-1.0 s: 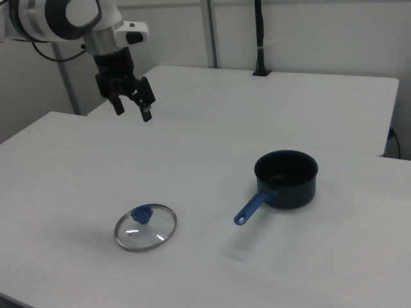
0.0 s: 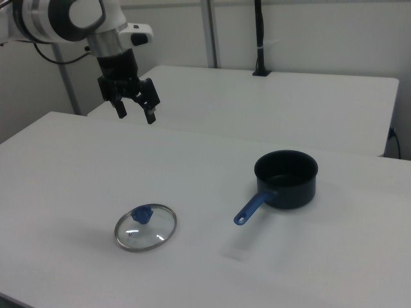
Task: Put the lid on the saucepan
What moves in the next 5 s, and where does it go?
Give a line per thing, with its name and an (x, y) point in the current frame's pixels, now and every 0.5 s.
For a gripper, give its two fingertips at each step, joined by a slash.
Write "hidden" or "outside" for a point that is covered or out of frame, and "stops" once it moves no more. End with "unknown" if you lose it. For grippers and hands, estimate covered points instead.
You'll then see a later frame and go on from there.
glass lid with blue knob: (146, 227) (146, 227) (146, 227) (146, 227) (146, 227) (146, 226) (164, 203) (182, 179) (211, 167) (248, 162) (284, 156)
gripper: (152, 122)/(126, 118) (164, 155)/(133, 149) (158, 206)/(138, 192) (150, 217)/(137, 200) (148, 224)/(137, 207) (150, 229)/(138, 215) (151, 223)/(144, 215) (174, 192)/(168, 184) (215, 169)/(210, 159) (264, 164)/(259, 153) (292, 162)/(288, 149)

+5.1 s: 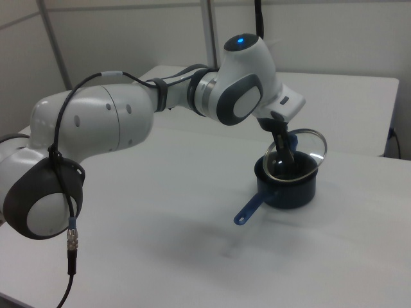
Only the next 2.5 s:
glass lid with blue knob: (295, 155) (290, 159) (285, 163) (285, 164) stops
gripper: (293, 161)/(290, 148) (282, 166)/(282, 153) (282, 169)/(283, 155) (276, 176)/(278, 152) (265, 169)/(267, 146) (226, 142)/(221, 123)

